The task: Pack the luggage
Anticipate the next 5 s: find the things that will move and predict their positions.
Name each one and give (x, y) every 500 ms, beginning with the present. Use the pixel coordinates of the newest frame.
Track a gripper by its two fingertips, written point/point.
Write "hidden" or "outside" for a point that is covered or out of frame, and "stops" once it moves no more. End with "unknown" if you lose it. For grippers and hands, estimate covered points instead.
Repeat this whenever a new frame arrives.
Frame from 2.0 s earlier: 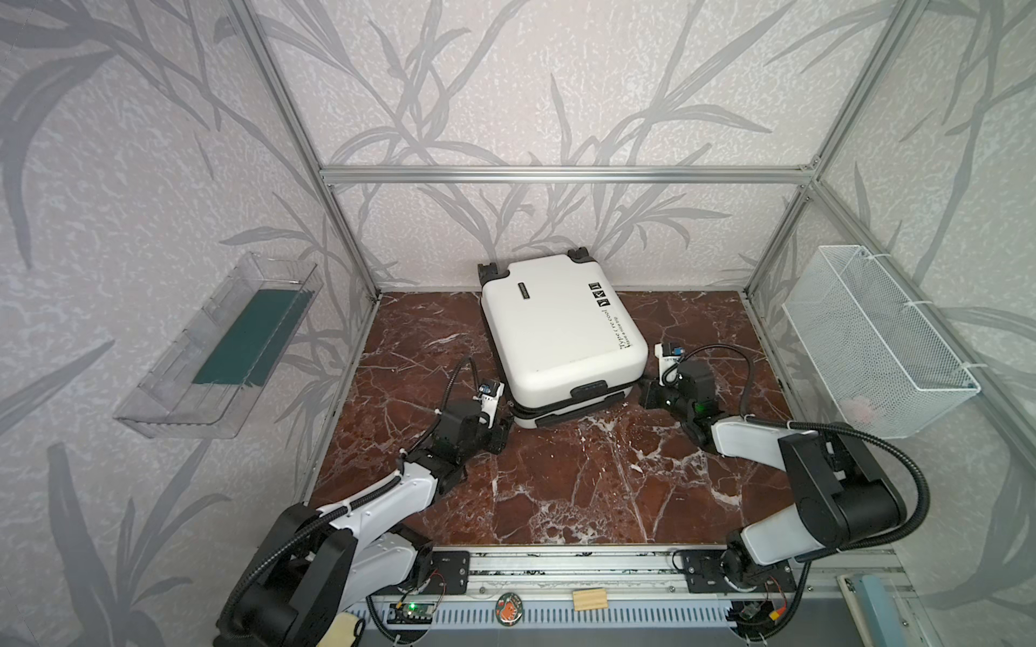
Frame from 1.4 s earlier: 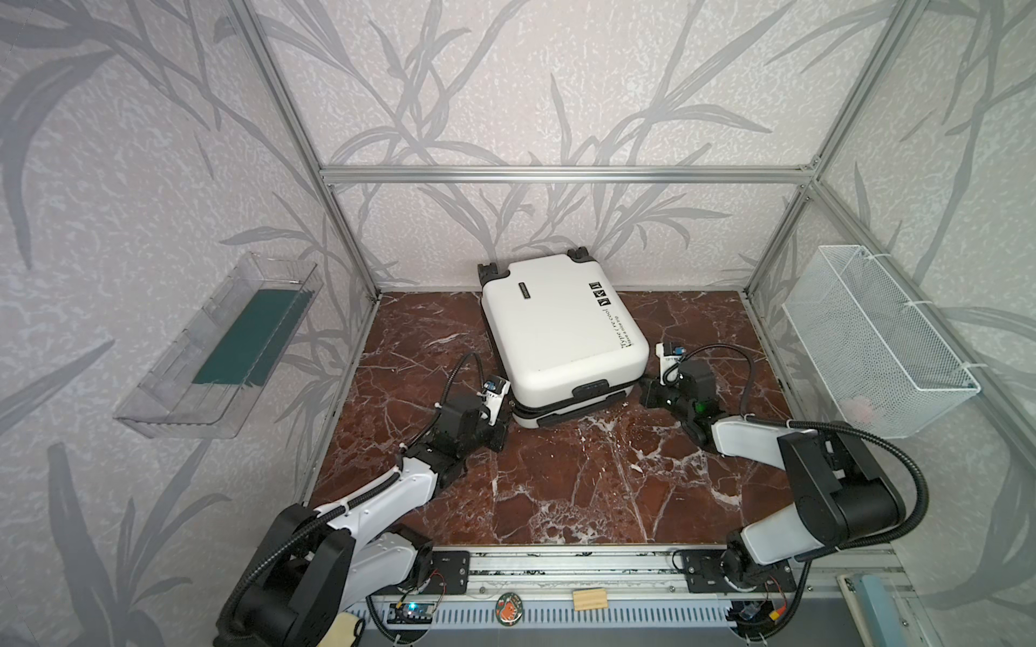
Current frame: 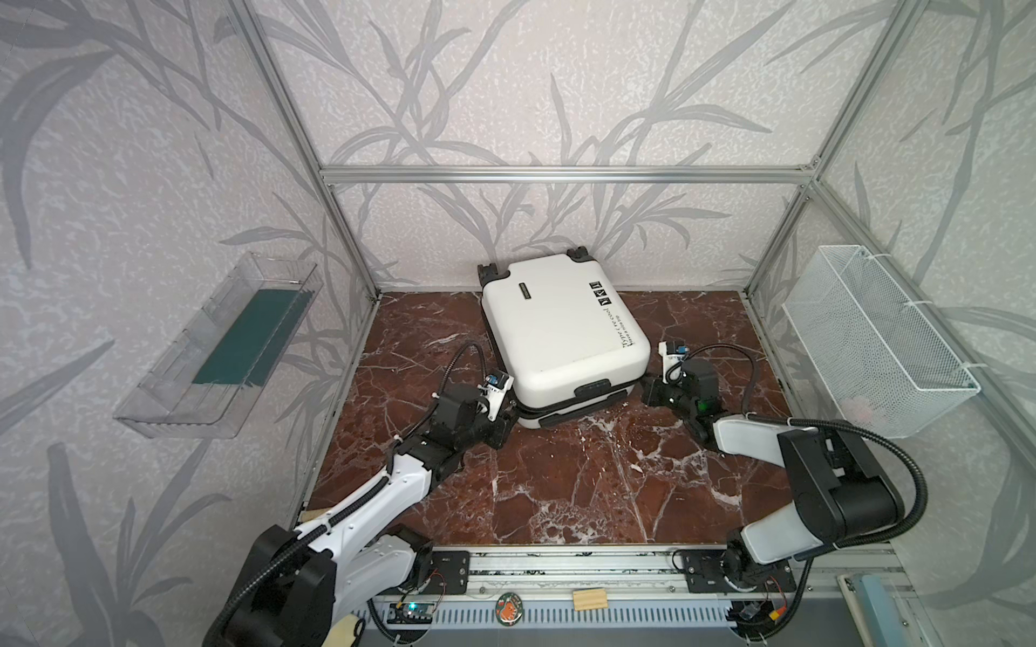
robot's left gripper: (504, 406)/(519, 415) (511, 403)/(521, 409) (508, 410)/(524, 418) (510, 412)/(520, 417) (510, 409)/(513, 411) (505, 411)/(519, 418) (511, 413)/(519, 417) (513, 413)/(515, 414) (509, 411)/(510, 412) (503, 407)/(504, 407) (494, 402)/(495, 403)
robot's right gripper: (641, 375)/(642, 375) (642, 375)/(643, 375) (642, 375)/(643, 375) (642, 374)/(643, 375) (642, 374)/(643, 374) (642, 374)/(643, 374) (642, 374)/(643, 374) (642, 374)/(643, 374) (640, 374)/(641, 375) (636, 392)/(637, 392) (625, 407)/(626, 407)

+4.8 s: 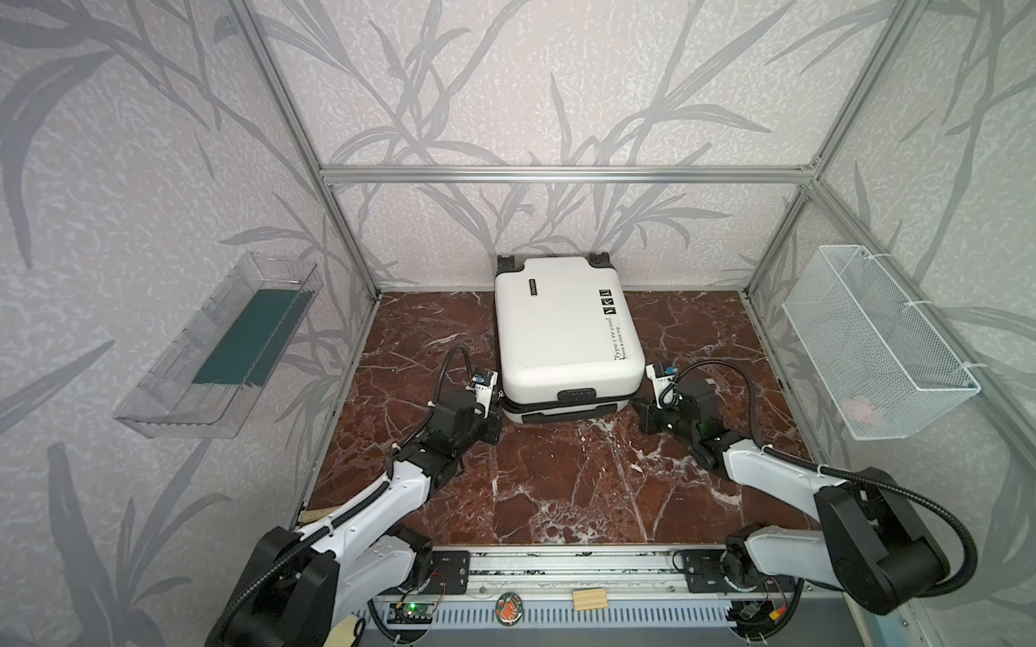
robot's left gripper: (499, 404)/(500, 404) (489, 401)/(490, 401) (491, 400)/(492, 401) (488, 399)/(489, 400) (485, 398)/(486, 399) (487, 397)/(488, 397) (494, 395)/(495, 396) (508, 404)/(509, 404) (524, 416)/(525, 417) stops
robot's right gripper: (630, 403)/(631, 402) (619, 415)/(620, 415) (626, 424)/(627, 423) (621, 434)/(622, 434) (616, 438)/(617, 438) (599, 449)/(600, 448) (578, 436)/(579, 435) (599, 411)/(600, 410) (550, 429)/(551, 428) (535, 423)/(536, 422) (535, 421)/(537, 420)

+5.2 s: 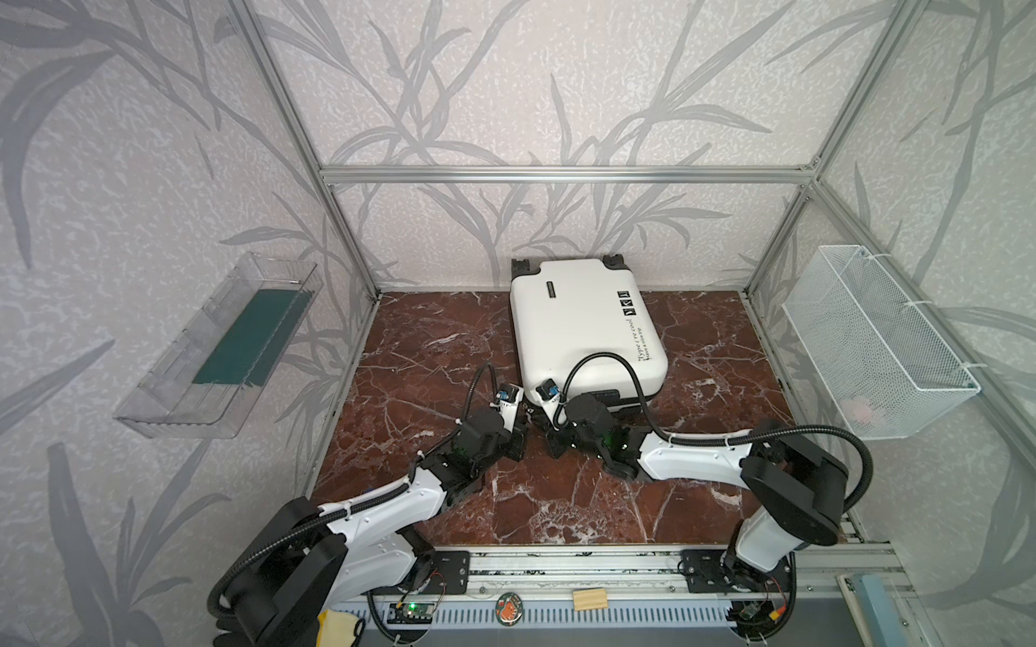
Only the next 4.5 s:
robot's left gripper: (527, 419)/(528, 420) (505, 409)/(512, 412) (458, 397)/(501, 403) (414, 360)/(464, 356) (383, 350)/(431, 338) (372, 379)/(415, 364) (390, 389)/(431, 377) (406, 384)/(445, 378) stops
robot's right gripper: (532, 420)/(533, 419) (521, 418)/(525, 414) (502, 417)/(522, 400) (579, 322)/(612, 314) (661, 317)/(700, 327) (677, 360)/(718, 367) (681, 357)/(723, 361) (675, 384)/(715, 383) (670, 379)/(710, 377) (669, 378)/(709, 376)

